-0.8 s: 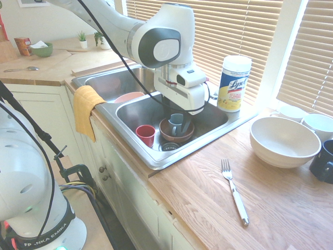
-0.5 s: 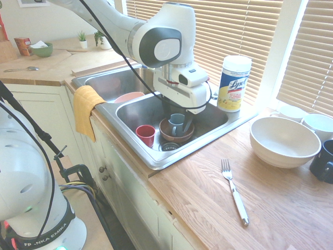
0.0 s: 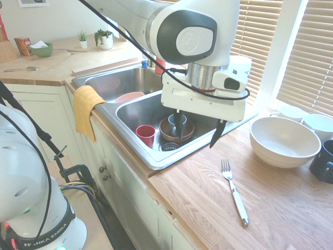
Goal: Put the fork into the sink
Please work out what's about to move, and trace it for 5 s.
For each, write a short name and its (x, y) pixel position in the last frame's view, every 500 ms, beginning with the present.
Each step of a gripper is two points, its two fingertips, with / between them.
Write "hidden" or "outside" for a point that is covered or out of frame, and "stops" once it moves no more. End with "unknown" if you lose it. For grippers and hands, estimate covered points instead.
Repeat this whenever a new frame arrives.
fork with white handle: (235, 192) (235, 192) (235, 192) (235, 192) (234, 192) (232, 192) (228, 187) (218, 162) (198, 125) (182, 124) (182, 135)
robot gripper: (180, 140)/(210, 148) (204, 177)/(239, 184) (211, 188)/(244, 195) (213, 192)/(243, 200) (216, 197)/(241, 204) (222, 199)/(236, 203) (223, 196)/(230, 199) (213, 170)/(219, 172) (192, 128)/(197, 130) (177, 126)/(181, 129) (177, 136)/(181, 139)

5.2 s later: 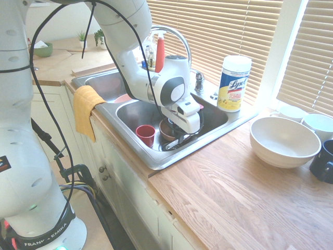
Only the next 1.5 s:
robot gripper: (177, 140)/(181, 143) (177, 150)/(180, 153) (174, 154)/(178, 157) (170, 149)/(182, 160)

